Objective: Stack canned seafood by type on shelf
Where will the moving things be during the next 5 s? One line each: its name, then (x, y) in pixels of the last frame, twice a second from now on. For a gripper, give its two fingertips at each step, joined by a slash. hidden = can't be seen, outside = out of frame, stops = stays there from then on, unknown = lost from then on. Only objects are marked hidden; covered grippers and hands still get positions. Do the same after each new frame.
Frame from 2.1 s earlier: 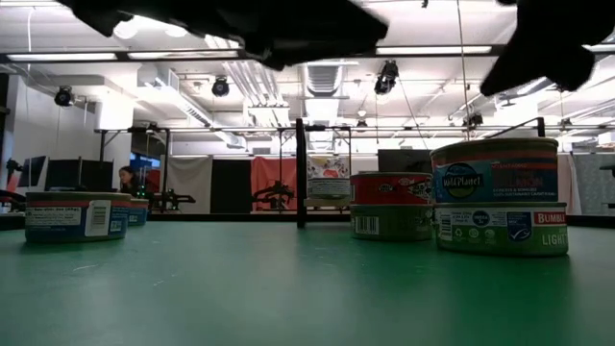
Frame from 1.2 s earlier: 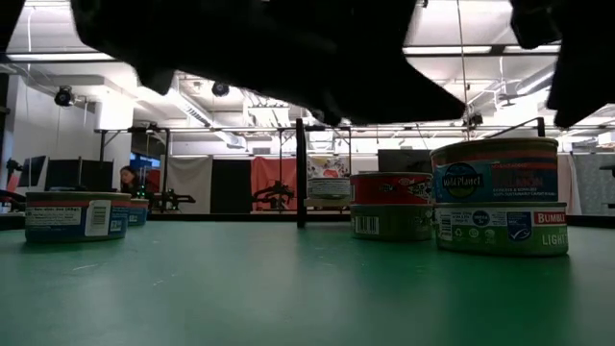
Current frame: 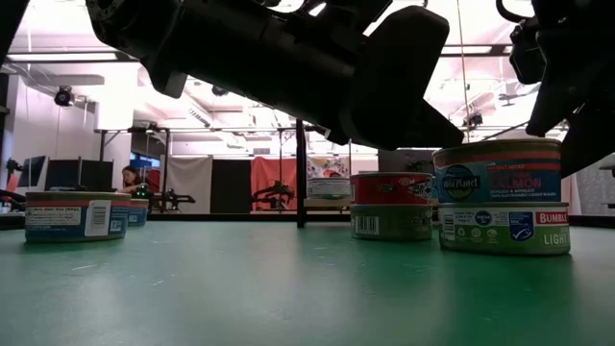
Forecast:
blue Wild Planet salmon can: (497, 171) (494, 169) (491, 164) (487, 158) (486, 157) (486, 157) (486, 157) (483, 155) (448, 112) (407, 83) (388, 101)
robot's left gripper: (454, 147)/(454, 147) (448, 148)/(448, 148) (449, 148)/(449, 148) (448, 152)/(448, 152) (447, 152)/(447, 152) (449, 149)/(449, 149) (449, 148)/(449, 148) (450, 146)/(450, 146) (411, 55)/(417, 56) outside outside
robot's right gripper: (536, 136)/(556, 173) (534, 132)/(554, 172) (527, 123)/(547, 167) (520, 117)/(539, 163) (511, 108)/(527, 157) (496, 105)/(515, 155) (490, 125)/(509, 173) (485, 133)/(499, 161) (466, 70)/(479, 102) (409, 79)/(420, 102) (394, 97)/(406, 111)

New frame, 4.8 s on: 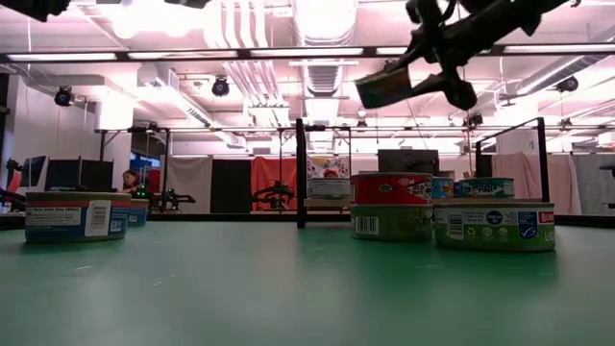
blue Wild Planet salmon can: (384, 87) (393, 121) (409, 151) (411, 151) (412, 150) (414, 153) (415, 156) (415, 160) (415, 162) stops
robot's left gripper: outside outside (224, 4)/(225, 4) outside outside outside outside stops
robot's right gripper: (390, 77)/(399, 95) (395, 110)/(407, 122) (409, 139)/(422, 148) (410, 136)/(421, 147) (412, 137)/(424, 148) (413, 137)/(425, 148) (414, 142)/(428, 151) (415, 149)/(428, 158) (414, 149)/(429, 159) (411, 147)/(431, 161) (409, 145)/(433, 162)

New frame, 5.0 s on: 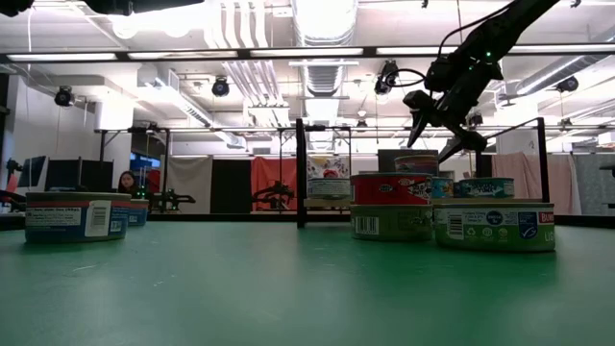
robot's left gripper: outside outside outside outside (213, 28)/(213, 25) (238, 51)/(239, 48) (238, 71)/(238, 69) (238, 79)/(238, 76) (255, 105)/(256, 103) (268, 114)/(270, 113) (260, 101)/(260, 100)
robot's right gripper: (409, 145)/(433, 162) (411, 125)/(432, 140) (406, 75)/(419, 89) (404, 40)/(406, 59) (418, 45)/(415, 57) (423, 65)/(421, 70) (440, 96)/(440, 96) (484, 99)/(483, 100) (512, 145)/(512, 146) (516, 192)/(516, 192) (488, 194)/(488, 195)

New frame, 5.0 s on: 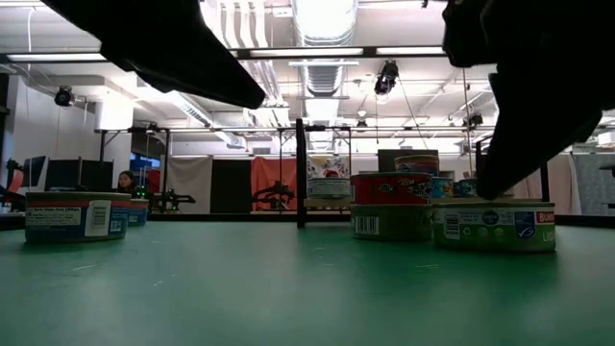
green Bumble Bee tuna can: (494, 227) (494, 227) (494, 227) (492, 227) (474, 229) (461, 231) (461, 231) (442, 231) (413, 233) stops
robot's left gripper: (260, 101)/(260, 100) (264, 84)/(264, 81) (262, 70)/(263, 66) (263, 68)/(264, 63) (266, 63)/(266, 58) (270, 53)/(271, 47) (318, 54)/(320, 49) (327, 60)/(329, 55) outside (317, 62)/(317, 62) (309, 146)/(309, 146)
robot's right gripper: (488, 194)/(488, 195) (475, 188)/(475, 188) (495, 185)/(495, 185) (488, 202)/(489, 201) (450, 199)/(451, 199) (458, 138)/(459, 139) (541, 181)/(541, 181) (493, 217)/(494, 217) (530, 191)/(530, 191) (525, 179)/(525, 180) (520, 203)/(520, 204)

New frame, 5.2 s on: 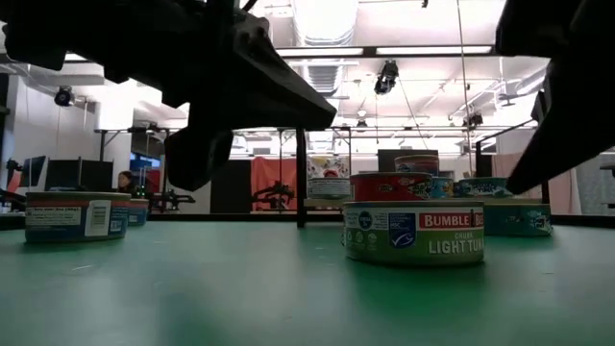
green Bumble Bee tuna can: (413, 233) (413, 233) (413, 233) (413, 233) (413, 233) (409, 233) (406, 233) (424, 223) (435, 204) (424, 215) (414, 226)
robot's left gripper: (330, 116)/(330, 116) (322, 135)/(330, 116) (314, 150)/(335, 102) (309, 196)/(333, 153) (338, 217)/(366, 175) (323, 243)/(354, 204) (332, 237)/(363, 197) (353, 215)/(387, 176) (373, 159)/(405, 113) (346, 193)/(382, 151) (332, 203)/(371, 165)
robot's right gripper: (514, 188)/(514, 188) (509, 179)/(509, 179) (523, 231)/(523, 231) (510, 234)/(510, 234) (494, 227)/(494, 227) (485, 236)/(485, 236) (478, 251)/(478, 251) (481, 253)/(481, 253) (480, 252)/(480, 252) (476, 250)/(476, 250) (488, 202)/(488, 202)

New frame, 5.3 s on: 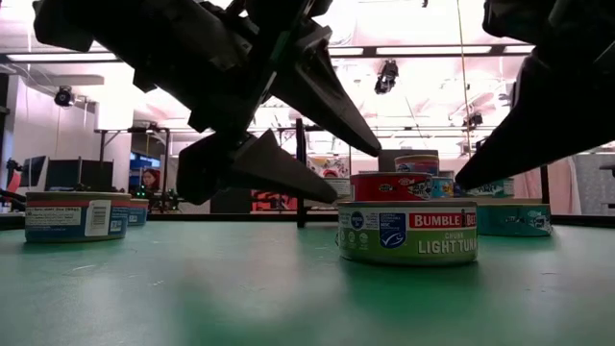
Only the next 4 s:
green Bumble Bee tuna can: (407, 233) (407, 233) (404, 230) (410, 215) (450, 194) (454, 190) (431, 190) (429, 190) (443, 190)
robot's left gripper: (335, 191)/(373, 150) (333, 197)/(372, 153) (327, 201)/(366, 159) (308, 219)/(347, 178) (327, 202)/(365, 156) (352, 167)/(388, 120) (354, 164)/(388, 126) (356, 163)/(387, 130) (354, 167)/(383, 142)
robot's right gripper: (464, 183)/(464, 183) (459, 182)/(459, 182) (454, 211)/(454, 211) (471, 225)/(471, 225) (489, 252)/(488, 251) (486, 246)/(486, 246) (491, 179)/(491, 179) (468, 79)/(465, 82) (461, 97)/(443, 109)

